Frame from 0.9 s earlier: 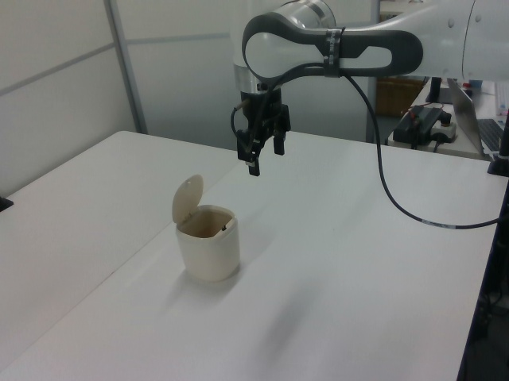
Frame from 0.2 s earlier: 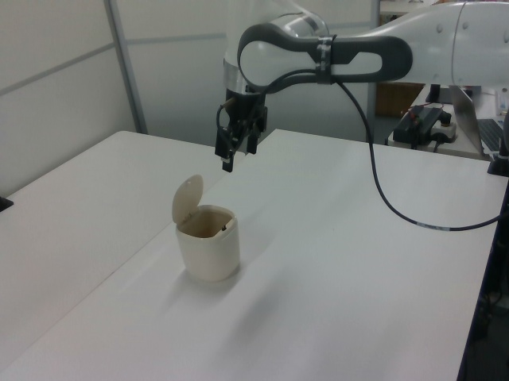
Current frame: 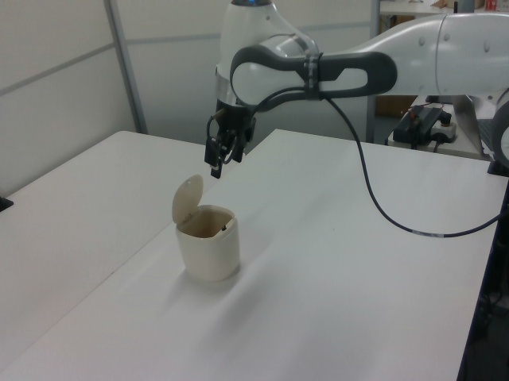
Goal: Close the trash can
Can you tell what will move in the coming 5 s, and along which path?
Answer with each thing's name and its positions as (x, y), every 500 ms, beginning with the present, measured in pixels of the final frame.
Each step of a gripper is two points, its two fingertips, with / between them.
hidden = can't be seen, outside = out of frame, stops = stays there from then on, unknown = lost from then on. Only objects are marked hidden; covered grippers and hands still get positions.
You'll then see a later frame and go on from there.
cream trash can lid: (188, 199) (188, 199) (188, 199) (188, 199) (200, 209) (204, 217) (205, 220) stops
gripper: (238, 160)/(218, 175) (208, 163)/(199, 169) (192, 168)/(192, 168) (189, 177)/(188, 177) (204, 201)/(203, 201) (215, 211)/(215, 211) (220, 217)/(220, 218) (221, 220)/(221, 220) (222, 222)/(222, 222) (221, 220)/(221, 221) (225, 202)/(220, 207)

